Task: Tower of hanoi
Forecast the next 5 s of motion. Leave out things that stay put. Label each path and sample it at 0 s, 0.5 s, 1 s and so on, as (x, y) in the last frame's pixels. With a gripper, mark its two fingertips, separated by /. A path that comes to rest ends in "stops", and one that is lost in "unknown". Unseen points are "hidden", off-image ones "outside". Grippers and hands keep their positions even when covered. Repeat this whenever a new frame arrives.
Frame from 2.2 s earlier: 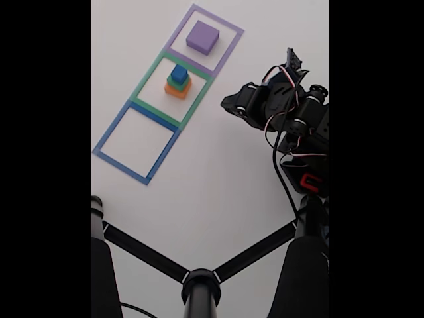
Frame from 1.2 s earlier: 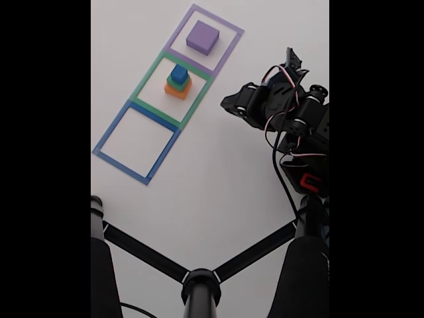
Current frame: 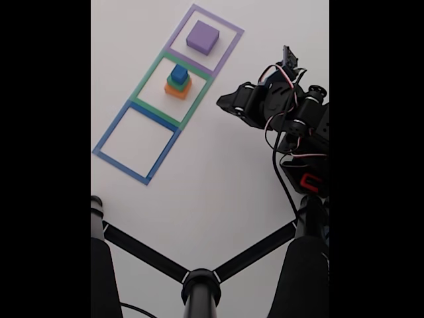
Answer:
black robot gripper: (217, 103)/(221, 97) (220, 69)/(224, 64) (223, 35)/(228, 31) (223, 29)/(235, 20) (220, 40)/(244, 26) (217, 51)/(251, 29) (211, 56)/(249, 31) (208, 60)/(246, 35) (202, 58)/(238, 33) (194, 55)/(229, 30) (187, 53)/(220, 27)

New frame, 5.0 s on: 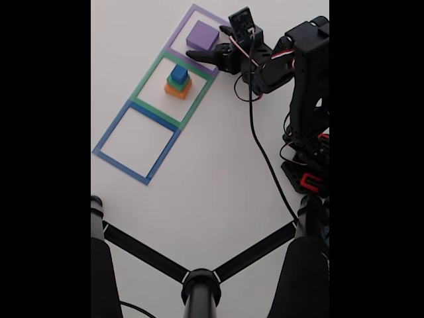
large purple block: (203, 38) (202, 37) (201, 36) (205, 21) (208, 6) (208, 21) (204, 47) (188, 89) (173, 125) (160, 133) (155, 137)
black robot gripper: (187, 53)/(220, 27) (186, 48)/(216, 27) (186, 44)/(211, 26) (189, 31)/(214, 14) (193, 19)/(217, 2) (192, 38)/(217, 9) (189, 69)/(213, 27) (178, 110)/(193, 69) (166, 145)/(173, 106) (153, 152)/(160, 116) (149, 155)/(153, 120)

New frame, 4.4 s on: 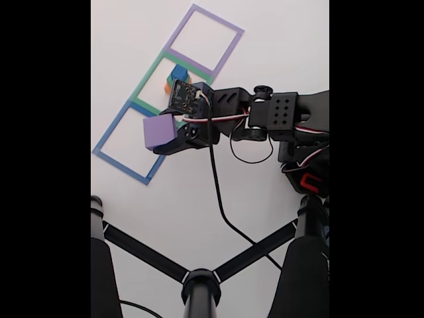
large purple block: (161, 133) (156, 137) (150, 138) (147, 140) stops
black robot gripper: (154, 151)/(161, 115) (150, 154)/(154, 120) (144, 156)/(150, 122) (140, 159)/(145, 123) (138, 152)/(144, 115) (149, 131)/(155, 100) (189, 96)/(195, 80) (186, 92)/(200, 67) (184, 88)/(205, 55) (173, 87)/(195, 54) (166, 88)/(187, 56)

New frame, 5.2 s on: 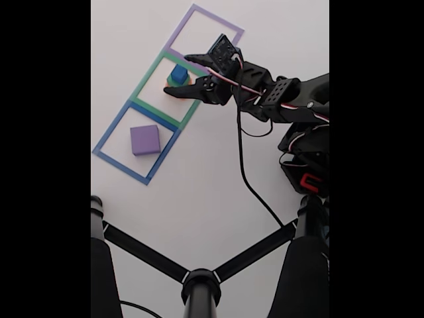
small blue cube: (180, 74) (180, 74) (179, 75) (178, 76) (178, 77) (171, 65) (198, 58) (230, 79) (176, 118) (148, 133) (148, 134)
black robot gripper: (164, 89)/(185, 57) (164, 94)/(183, 62) (165, 94)/(182, 66) (169, 88)/(182, 67) (172, 83)/(182, 69) (165, 73)/(177, 57) (192, 67)/(202, 49) (224, 91)/(234, 69) (173, 128)/(178, 108) (146, 143)/(149, 124) (146, 143)/(149, 125)

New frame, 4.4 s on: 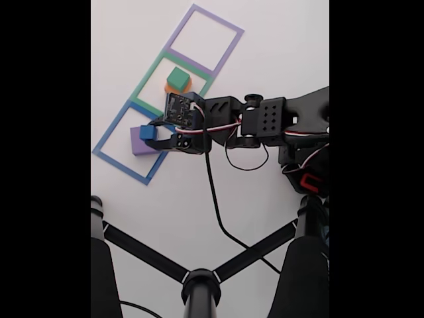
black robot gripper: (146, 142)/(149, 124) (146, 143)/(149, 125) (146, 144)/(148, 126) (142, 141)/(147, 117) (139, 138)/(145, 107) (156, 120)/(167, 88) (177, 99)/(194, 66) (185, 92)/(207, 55) (172, 101)/(196, 60) (167, 98)/(191, 59) (165, 97)/(186, 63)

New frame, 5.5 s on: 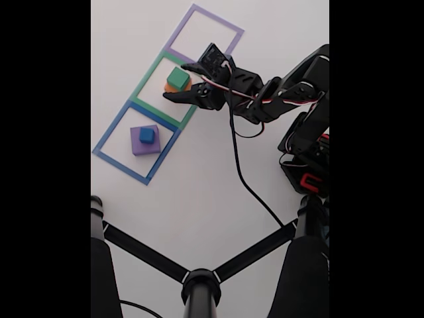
green block: (178, 79) (178, 79) (178, 79) (181, 73) (201, 46) (230, 29) (231, 30) (222, 33) (214, 34) (211, 40) (209, 39)
black robot gripper: (164, 95)/(182, 66) (166, 90)/(181, 68) (168, 85)/(181, 68) (171, 80)/(185, 62) (191, 55)/(207, 34) (218, 40)/(238, 16) (219, 39)/(238, 18) (211, 39)/(229, 23) (204, 38)/(221, 26) (201, 43)/(217, 32) (197, 44)/(215, 31)

